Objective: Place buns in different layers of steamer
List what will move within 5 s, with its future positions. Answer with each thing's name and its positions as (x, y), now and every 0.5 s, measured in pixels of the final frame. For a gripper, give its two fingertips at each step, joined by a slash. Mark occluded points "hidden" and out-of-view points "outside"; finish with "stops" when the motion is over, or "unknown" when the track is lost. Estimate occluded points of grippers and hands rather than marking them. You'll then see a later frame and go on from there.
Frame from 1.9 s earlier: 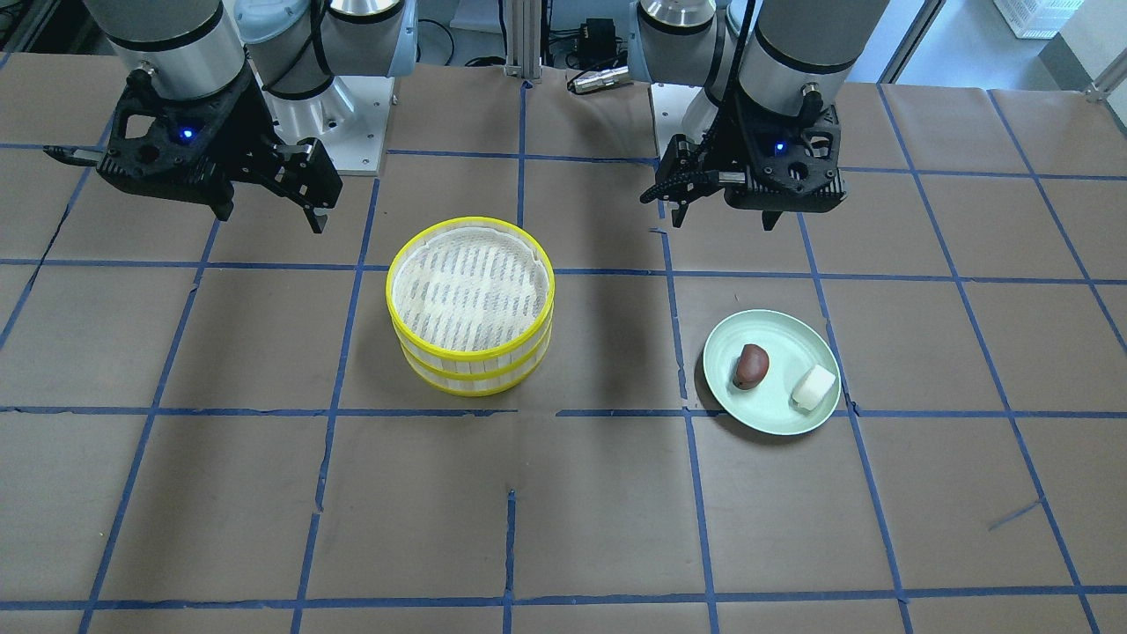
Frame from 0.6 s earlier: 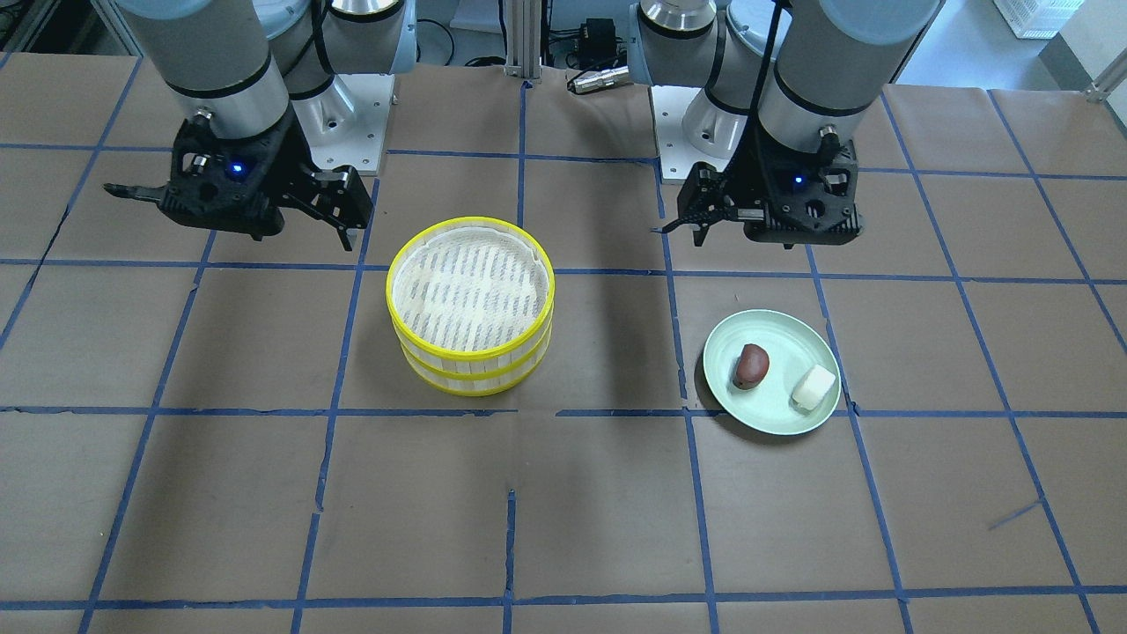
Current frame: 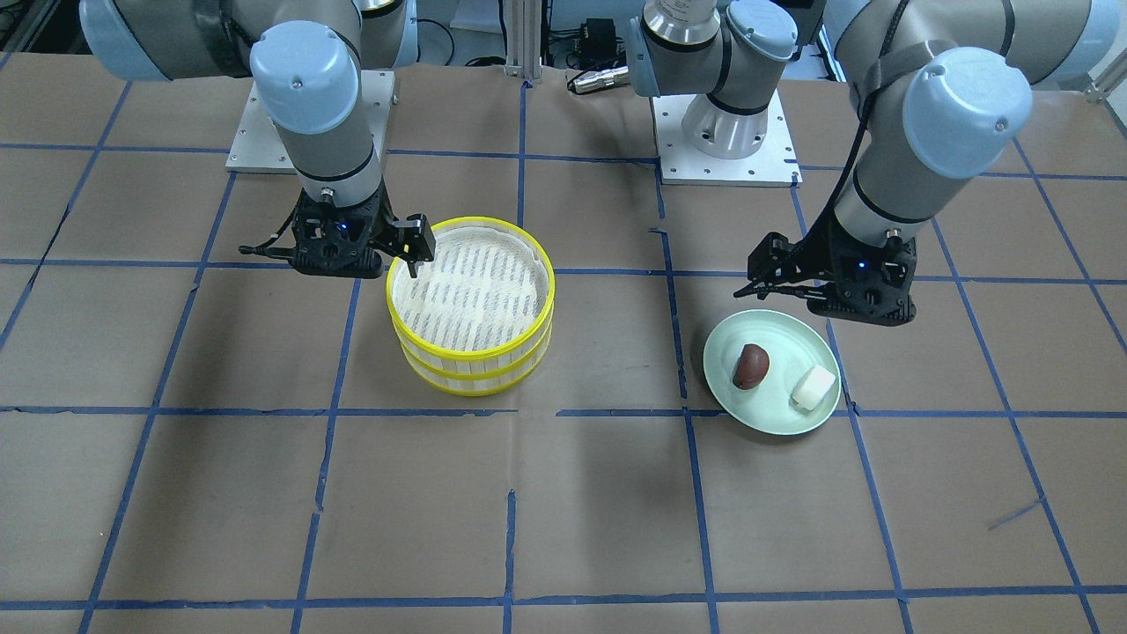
yellow-rimmed steamer layer: (470, 296) (470, 296) (470, 296) (457, 292) (443, 286) (426, 276) (417, 271) (417, 271) (408, 270) (373, 260) (298, 234)
white bun: (812, 387) (812, 387) (812, 387) (812, 387) (812, 387) (812, 387) (812, 389) (812, 391) (765, 383) (727, 377) hidden
robot's left gripper: (834, 302)/(761, 292) (848, 345)/(785, 333) (844, 356)/(786, 344) (842, 369)/(787, 356) (837, 375)/(784, 362) (844, 382)/(791, 368) (832, 382)/(799, 373) (820, 378)/(816, 378) (813, 373)/(810, 372) (654, 343)/(651, 343) (522, 303)/(518, 303)
robot's right gripper: (410, 269)/(341, 264) (414, 280)/(356, 276) (401, 282)/(369, 280) (378, 282)/(373, 282) (356, 272)/(350, 271) (330, 260)/(324, 260) (327, 258)/(321, 258) (327, 258)/(321, 258) (325, 258)/(319, 258) (276, 247)/(269, 247) (183, 223)/(176, 223)

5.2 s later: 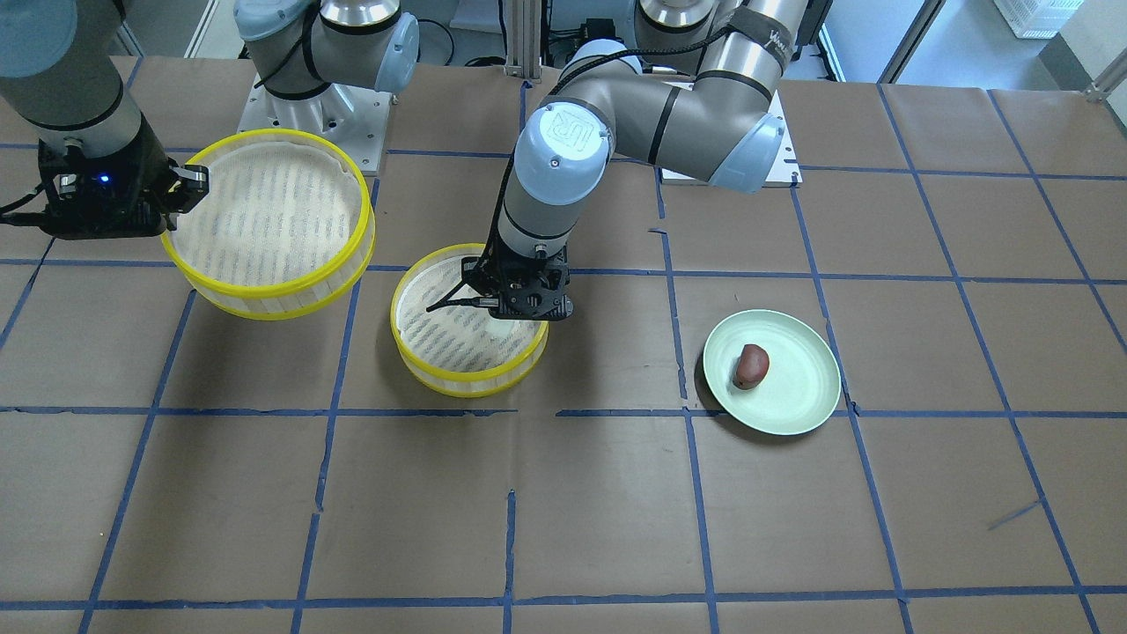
yellow-rimmed steamer layer: (269, 224) (289, 224) (373, 256) (434, 279) (460, 289) (465, 292) stops
brown bun: (750, 366) (750, 366) hidden hidden (750, 366) (750, 366) (752, 368) (758, 373) (752, 373) (705, 353) (658, 333)
robot's left gripper: (507, 302)/(502, 301) (530, 303)/(476, 301) (644, 340)/(575, 337) (761, 373)/(693, 363) (791, 381)/(728, 369) (782, 378)/(725, 366) (766, 372)/(719, 361) (753, 372)/(740, 369) (770, 366)/(763, 365) (774, 360)/(767, 359) (712, 328)/(704, 327)
robot's right gripper: (172, 220)/(165, 220) (190, 214)/(183, 214) (292, 240)/(285, 240) (360, 264)/(355, 263) (380, 268)/(375, 267) (386, 270)/(381, 269) (390, 271)/(385, 270) (390, 274)/(385, 273) (389, 273)/(384, 272) (406, 284)/(356, 275) (353, 263)/(277, 255)

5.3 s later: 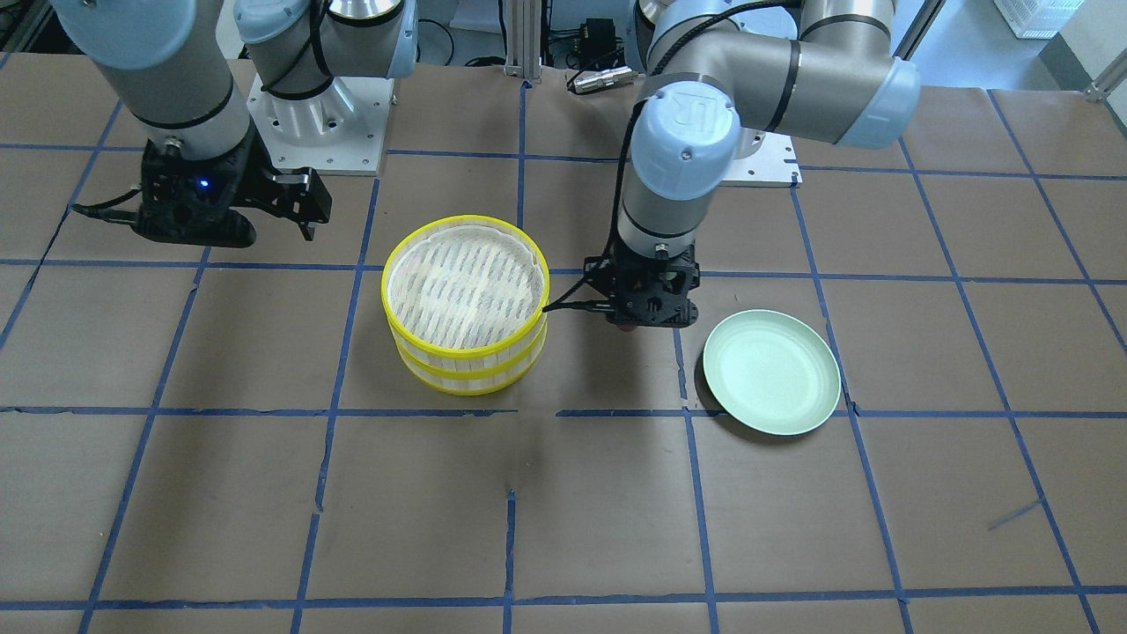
brown bun: (627, 321) (577, 309) (527, 297) (481, 287) (465, 284) (450, 282) (439, 280) stops
robot's left gripper: (636, 305)/(629, 304) (539, 278)/(533, 278) (495, 274)/(488, 274) (496, 274)/(456, 272) (555, 271)/(487, 270) (682, 248)/(604, 244) (800, 239)/(718, 238) (829, 217)/(746, 220) (811, 209)/(730, 211) stops
robot's right gripper: (309, 231)/(225, 225) (276, 187)/(183, 180) (303, 174)/(211, 170) (299, 178)/(207, 173) stops

